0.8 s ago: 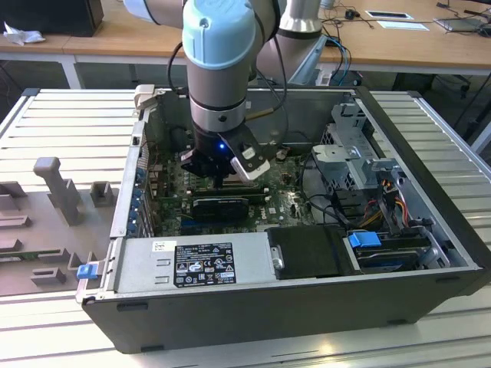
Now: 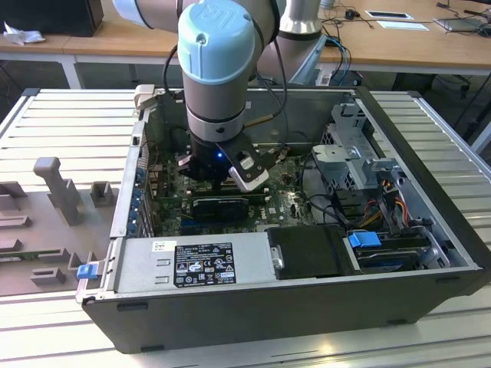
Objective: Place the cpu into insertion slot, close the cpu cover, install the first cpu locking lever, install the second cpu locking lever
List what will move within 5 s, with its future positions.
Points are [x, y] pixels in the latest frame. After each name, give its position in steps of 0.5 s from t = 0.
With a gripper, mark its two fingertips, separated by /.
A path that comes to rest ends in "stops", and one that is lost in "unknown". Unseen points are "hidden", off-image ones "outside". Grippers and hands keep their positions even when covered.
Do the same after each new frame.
gripper: [216, 187]/[216, 187] [215, 186]/[215, 186] [214, 187]/[214, 187] [213, 188]/[213, 188] [211, 175]/[211, 175] [212, 167]/[212, 167] [222, 166]/[222, 166] [228, 168]/[227, 168] [228, 173]/[228, 173] [221, 177]/[221, 177] [220, 181]/[219, 181]

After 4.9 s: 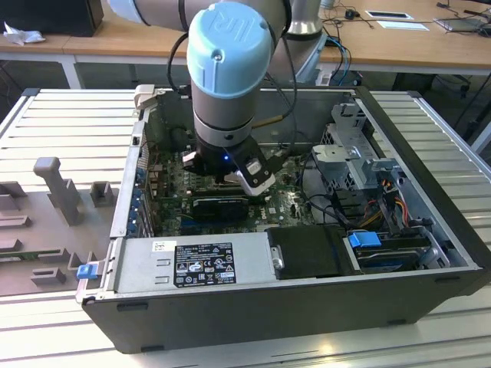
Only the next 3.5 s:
gripper: [220, 180]/[219, 180] [217, 185]/[217, 185] [213, 187]/[213, 187] stops

